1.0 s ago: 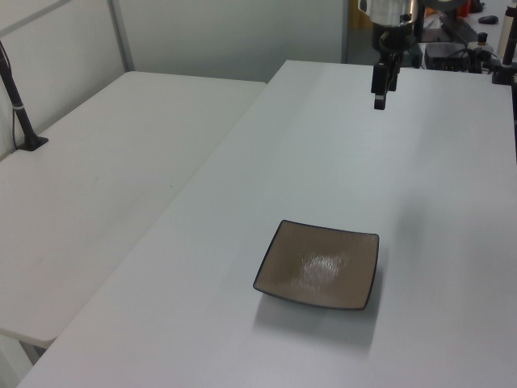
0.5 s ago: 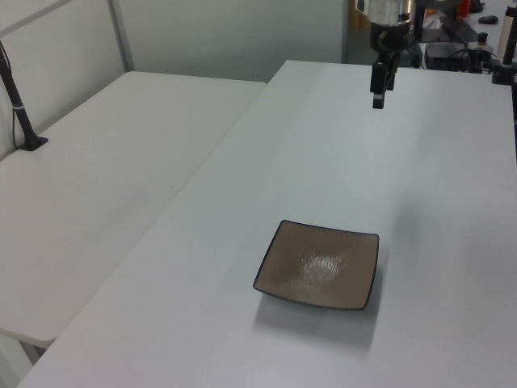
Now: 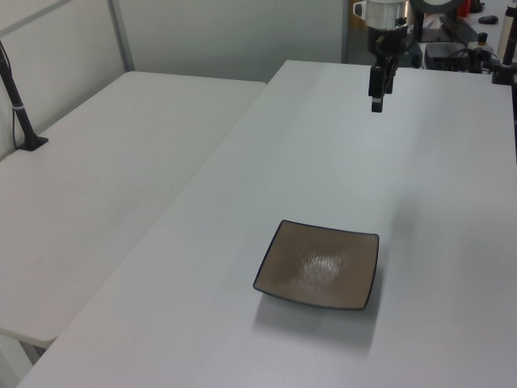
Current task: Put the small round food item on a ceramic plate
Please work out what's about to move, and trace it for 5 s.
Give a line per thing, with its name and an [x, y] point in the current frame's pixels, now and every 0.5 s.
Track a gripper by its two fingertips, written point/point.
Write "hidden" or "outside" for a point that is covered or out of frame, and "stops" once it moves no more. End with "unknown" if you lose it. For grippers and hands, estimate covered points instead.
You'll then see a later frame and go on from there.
gripper: [388, 94]/[378, 112] [386, 93]/[376, 110] [387, 98]/[377, 116] [376, 122]/[372, 139] [350, 192]/[357, 214] [359, 257]/[377, 284] [379, 315]/[410, 352] [402, 373]/outside outside outside outside

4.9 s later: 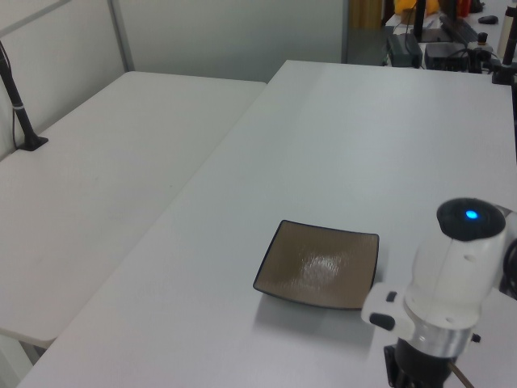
small reddish-brown food item: hidden hidden [318, 315] [296, 280] [292, 267] [301, 262] [306, 259] stops
gripper: outside [364, 380]/[366, 385] [311, 312]/[312, 317] [291, 278]/[291, 282] [287, 264]/[286, 269] [298, 258]/[297, 265] [304, 244]/[300, 274] [319, 226]/[314, 258] [357, 167]/[349, 195] [372, 136]/[359, 161] [389, 98]/[372, 114]

